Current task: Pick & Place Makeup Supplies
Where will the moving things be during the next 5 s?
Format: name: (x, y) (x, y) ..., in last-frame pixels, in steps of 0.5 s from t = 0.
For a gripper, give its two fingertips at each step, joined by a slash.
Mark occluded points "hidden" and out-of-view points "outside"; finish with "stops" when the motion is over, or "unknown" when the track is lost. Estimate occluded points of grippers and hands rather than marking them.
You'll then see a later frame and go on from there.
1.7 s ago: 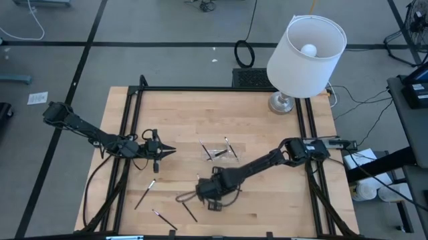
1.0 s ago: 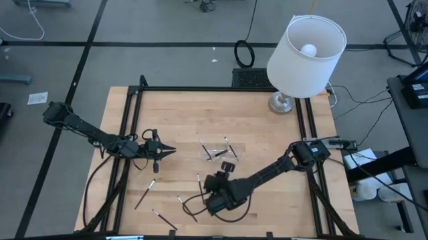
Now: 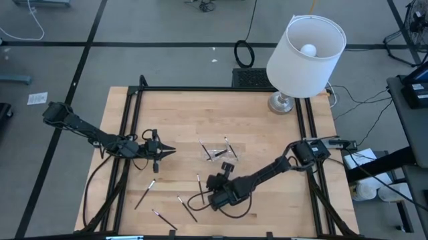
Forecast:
robot's right gripper: (214, 180)/(214, 180) (212, 183)/(212, 183) (210, 198)/(210, 193) (236, 191)/(236, 188) (234, 203)/(234, 203) (228, 204)/(228, 204) (225, 205)/(225, 205) (225, 206)/(225, 206) (230, 207)/(228, 203) (227, 208)/(223, 204) (235, 211)/(229, 209)

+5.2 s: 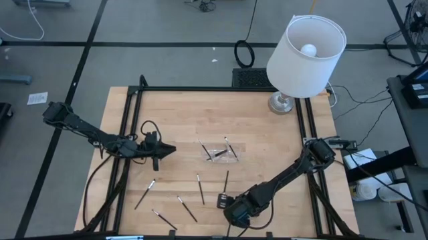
black makeup brush: (225, 187) (225, 187) (225, 187) (225, 187) (225, 187) hidden hidden hidden hidden (222, 183) (216, 183)
robot's right gripper: (233, 210)/(227, 209) (228, 205)/(223, 204) (224, 210)/(219, 209) (223, 211)/(217, 209) (224, 209)/(218, 207) (224, 205)/(219, 203) (225, 205)/(221, 204) (226, 201)/(224, 200) (224, 199)/(224, 199) (218, 203)/(218, 203) (212, 206)/(212, 206)

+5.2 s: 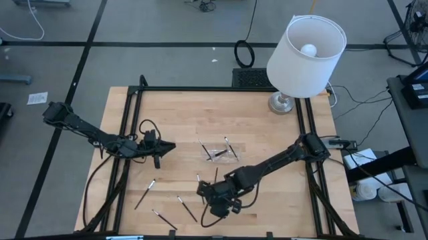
black makeup brush: (214, 183) (211, 185) hidden hidden (236, 140) (234, 143) (232, 145) stops
robot's right gripper: (209, 205)/(209, 205) (202, 207)/(202, 207) (193, 171)/(193, 171) (202, 136)/(202, 136) (235, 132)/(235, 132) (235, 138)/(235, 138) (229, 143)/(229, 143) (230, 140)/(230, 140) (230, 138)/(230, 138) stops

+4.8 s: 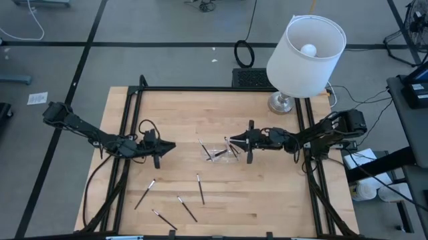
black makeup brush: (233, 147) (233, 147) (233, 147) (233, 147) (233, 147) (232, 143) (230, 141) (230, 137) (231, 133) (232, 130) (232, 129)
clear acrylic organizer: (221, 153) (221, 153) (221, 153) (221, 153) (221, 153) (220, 151) (220, 149) (219, 145) (219, 140) (221, 137) (221, 135)
black makeup brush: (206, 151) (206, 151) (206, 151) (206, 151) (206, 151) (205, 150) (205, 150) (205, 145) (205, 138) (205, 134) (205, 133)
black makeup brush: (231, 147) (231, 147) (231, 147) (231, 147) (231, 147) (230, 145) (229, 143) (229, 138) (229, 133) (230, 131) (231, 130)
black makeup brush: (217, 155) (217, 155) (217, 155) (217, 155) (217, 155) (217, 154) (217, 152) (217, 148) (217, 142) (217, 138) (217, 137)
robot's left gripper: (175, 144)/(176, 146) (178, 155)/(178, 156) (187, 153)/(187, 153) (191, 149)/(191, 149) (191, 148)/(192, 149) (193, 164)/(193, 165) (203, 168)/(203, 169) (205, 156)/(206, 157) (204, 148)/(205, 149) (204, 143)/(204, 144) (206, 154)/(207, 156)
robot's right gripper: (230, 140)/(230, 138) (232, 149)/(232, 145) (247, 160)/(247, 160) (249, 175)/(249, 175) (236, 169)/(236, 169) (234, 160)/(234, 160) (233, 156)/(233, 156) (234, 152)/(234, 152) (234, 148)/(234, 148) (235, 144)/(235, 144) (230, 153)/(230, 153)

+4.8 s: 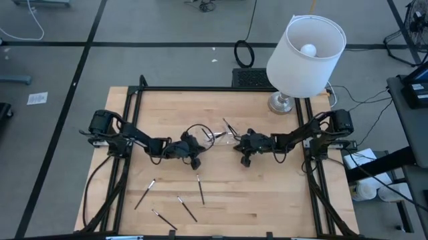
robot's left gripper: (205, 148)/(205, 149) (200, 169)/(200, 170) (192, 186)/(192, 187) (190, 191)/(190, 192) (188, 192)/(188, 193) (191, 188)/(191, 189) (198, 197)/(197, 198) (205, 192)/(205, 194) (207, 188)/(206, 189) (205, 189)/(205, 191) (197, 197)/(196, 199)
robot's right gripper: (233, 147)/(233, 147) (228, 169)/(228, 169) (223, 185)/(223, 185) (218, 190)/(218, 190) (217, 195)/(217, 195) (219, 192)/(219, 192) (219, 186)/(219, 185) stops

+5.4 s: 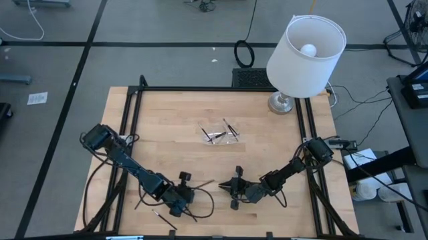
black makeup brush: (200, 186) (200, 188) (200, 188) (188, 196) (180, 199) (179, 195) (178, 193) stops
robot's left gripper: (191, 193)/(191, 195) (192, 193)/(192, 194) (184, 201)/(184, 203) (163, 189)/(163, 190) (159, 189)/(159, 191) (162, 186)/(162, 187) (164, 183)/(164, 185) stops
robot's right gripper: (218, 186)/(219, 185) (218, 186)/(219, 185) (214, 195)/(214, 194) (198, 194)/(198, 193) (198, 196)/(197, 187) (202, 192)/(201, 184) (210, 192)/(209, 187) (209, 190)/(209, 190) (206, 188)/(206, 188) (200, 185)/(200, 185) (198, 182)/(198, 182)

